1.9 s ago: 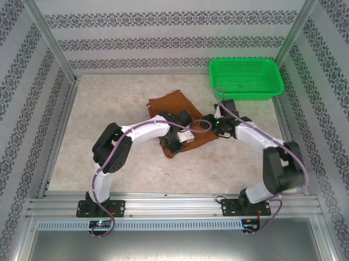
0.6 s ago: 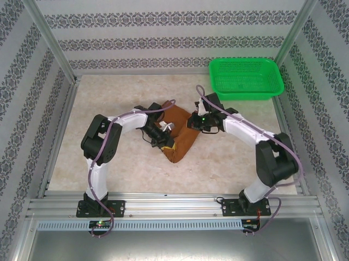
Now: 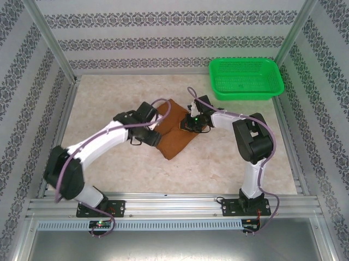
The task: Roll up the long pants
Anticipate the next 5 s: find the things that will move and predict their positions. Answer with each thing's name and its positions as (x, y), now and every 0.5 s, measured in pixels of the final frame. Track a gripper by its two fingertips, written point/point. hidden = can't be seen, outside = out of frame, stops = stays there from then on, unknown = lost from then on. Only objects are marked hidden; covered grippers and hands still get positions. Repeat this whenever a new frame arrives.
brown long pants: (174, 129) (170, 126) (170, 126) (172, 125) (178, 125) (192, 136) (188, 140) (184, 140) (182, 143) (177, 140) (171, 133)
robot's left gripper: (148, 136)/(157, 140) (167, 140)/(174, 154) (172, 140)/(177, 156) (170, 140)/(176, 152) (177, 144)/(178, 146) (182, 151)/(183, 152) (188, 155)/(190, 155) (191, 149)/(192, 148) (186, 155)/(187, 154) (181, 151)/(181, 150) (174, 144)/(175, 143)
robot's right gripper: (181, 128)/(181, 128) (182, 129)/(182, 129) (182, 129)/(182, 129) (182, 129)/(183, 129) (188, 125)/(188, 125) (206, 110)/(213, 114) (210, 121)/(217, 125) (204, 126)/(213, 131) (194, 133)/(208, 141) (186, 134)/(199, 140) (180, 129)/(192, 134)

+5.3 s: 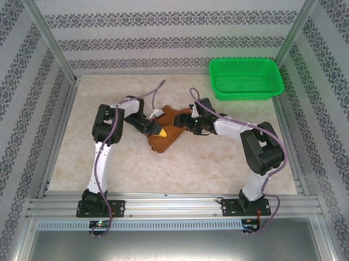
brown long pants: (166, 128) (164, 128) (161, 128) (158, 128) (158, 128) (158, 128) (158, 127) (158, 127) (158, 127) (158, 123) (167, 129)
robot's left gripper: (165, 136)/(165, 135) (135, 97)/(134, 102) (128, 80)/(129, 91) (126, 61)/(127, 82) (124, 33)/(137, 40) (133, 48)/(140, 43) (140, 70)/(157, 76) (157, 119)/(170, 136) (155, 136)/(165, 154) (155, 137)/(156, 138) (172, 141)/(173, 142)
robot's right gripper: (175, 124)/(186, 130) (172, 136)/(184, 140) (170, 136)/(182, 141) (170, 137)/(182, 141) (169, 136)/(182, 141) (169, 136)/(182, 141) (169, 136)/(182, 141) (169, 136)/(182, 140) (170, 136)/(182, 140) (171, 134)/(183, 140) (183, 126)/(195, 132)

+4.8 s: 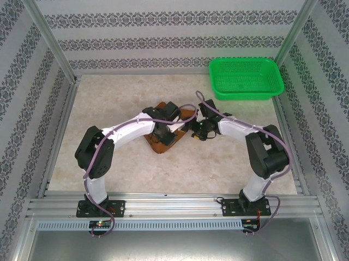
brown long pants: (167, 127) (167, 133) (165, 133) (160, 132) (163, 132) (176, 131) (180, 129) (185, 127) (186, 132) (184, 136) (179, 136)
robot's left gripper: (169, 141)/(170, 142) (170, 144)/(172, 145) (168, 142)/(169, 141) (166, 140)/(167, 138) (161, 141)/(164, 141) (166, 141)/(177, 158) (172, 135)/(177, 151) (180, 142)/(181, 145) (181, 144)/(183, 146) (176, 147)/(178, 146) (172, 150)/(173, 149)
robot's right gripper: (180, 129)/(192, 136) (184, 122)/(196, 128) (180, 126)/(193, 132) (169, 126)/(182, 131) (171, 129)/(172, 130) (186, 135)/(187, 136) (190, 133)/(191, 134) (196, 129)/(197, 130) (201, 112)/(213, 121) (195, 123)/(208, 132) (175, 135)/(190, 142)

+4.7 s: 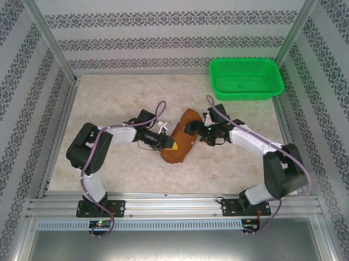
brown long pants: (182, 137) (177, 136) (171, 135) (188, 116) (221, 83) (244, 68) (246, 78) (245, 85) stops
robot's left gripper: (174, 149)/(176, 148) (171, 151)/(173, 150) (168, 149)/(171, 147) (122, 116)/(133, 116) (135, 131)/(143, 131) (142, 127)/(148, 128) (144, 126)/(152, 127) (143, 125)/(152, 126) (120, 107)/(133, 108) (98, 127)/(118, 127) (105, 123)/(123, 124)
robot's right gripper: (186, 132)/(200, 140) (171, 137)/(186, 143) (171, 137)/(174, 139) (183, 124)/(188, 127) (225, 65)/(228, 69) (248, 68)/(249, 73) (246, 72)/(248, 87) (261, 57)/(266, 75) (215, 95)/(235, 98) (215, 121)/(234, 120) (224, 124)/(243, 124)

